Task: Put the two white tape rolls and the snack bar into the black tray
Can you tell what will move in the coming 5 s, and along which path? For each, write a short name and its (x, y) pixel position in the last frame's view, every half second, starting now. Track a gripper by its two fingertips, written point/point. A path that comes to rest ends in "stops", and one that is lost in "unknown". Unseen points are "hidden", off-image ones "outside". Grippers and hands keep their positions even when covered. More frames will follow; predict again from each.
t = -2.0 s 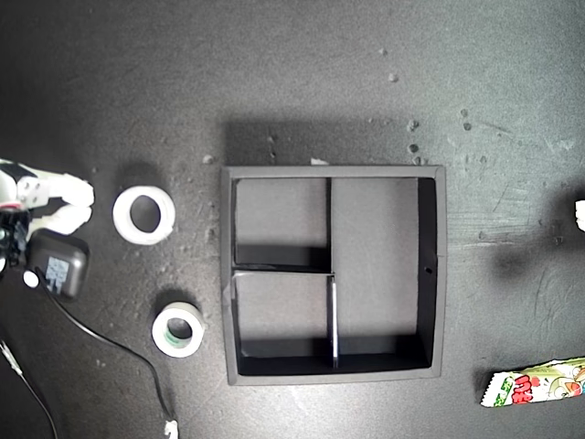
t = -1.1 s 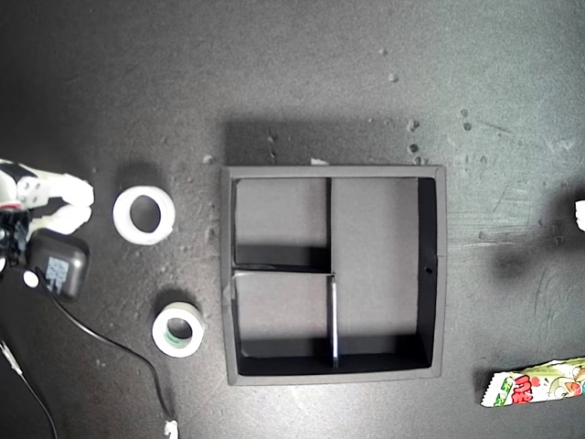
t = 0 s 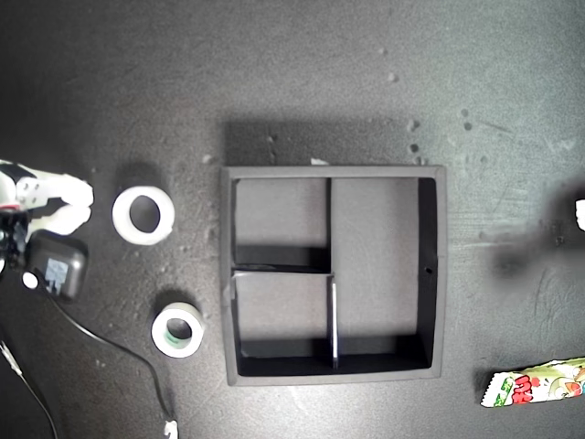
large white tape roll: (144, 215) (144, 215) (144, 215) (144, 215) (144, 215) (138, 211) (163, 208) (245, 218) (275, 230) (266, 230) (264, 227)
left gripper: (90, 198)/(89, 212) (104, 204)/(103, 222) (155, 206)/(153, 237) (167, 175)/(141, 227) (155, 205)/(120, 249) (144, 215)/(119, 246) (167, 214)/(151, 234) (249, 222)/(229, 241) (286, 234)/(262, 253) (277, 232)/(256, 252) (245, 244)/(207, 285)
right gripper: (577, 208)/(578, 222) outside (567, 131)/(560, 148) (553, 185)/(547, 198) (557, 198)/(550, 210) (554, 185)/(548, 197) (550, 190)/(546, 202) outside (557, 333)/(556, 345) (540, 345)/(556, 383) outside

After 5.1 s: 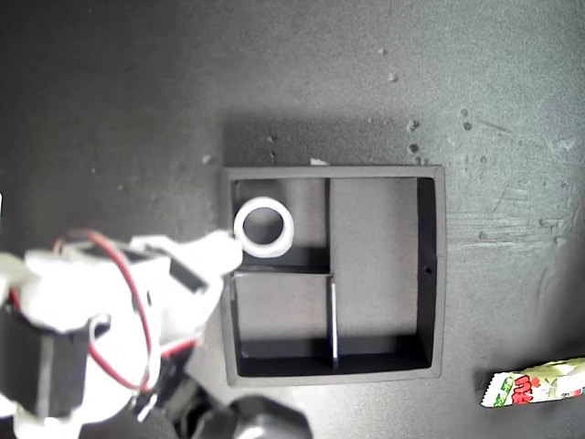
small white tape roll: hidden (178, 329) (178, 329) (178, 329) (178, 329) (178, 329) (178, 329) (178, 329) (169, 324) (187, 323) (266, 337)
green wrapped snack bar: (565, 378) (565, 378) (556, 370) (569, 370) (573, 333) (520, 290) (450, 279) (422, 286) (409, 279) (402, 265) (388, 261)
left gripper: (238, 247)/(196, 294) (232, 314)/(186, 330) (230, 316)/(181, 327) (238, 319)/(179, 329) (198, 305)/(154, 336) (151, 309)/(111, 359) (161, 326)/(118, 369) (185, 330)/(152, 357) (175, 322)/(153, 342) (193, 322)/(173, 340) (272, 336)/(252, 354)
right gripper: outside (565, 352)/(581, 391) (541, 339)/(569, 396) (561, 361)/(572, 391) outside (503, 287)/(517, 312) (431, 290)/(452, 304) (403, 301)/(424, 311) (390, 294)/(411, 304) (420, 284)/(436, 298) (497, 294)/(505, 312)

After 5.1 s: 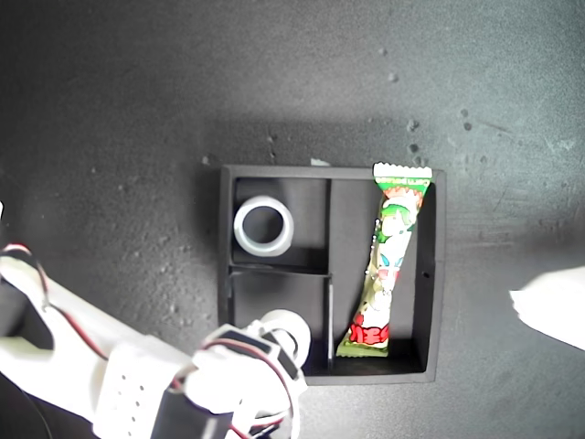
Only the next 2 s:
small white tape roll: (282, 340) (267, 334) stops
left gripper: (288, 339)/(268, 357) (245, 288)/(212, 306) (125, 242)/(115, 265) (91, 229)/(87, 248) (100, 231)/(95, 249)
right gripper: (512, 296)/(519, 315) (542, 301)/(545, 324) outside outside (566, 217)/(567, 233)

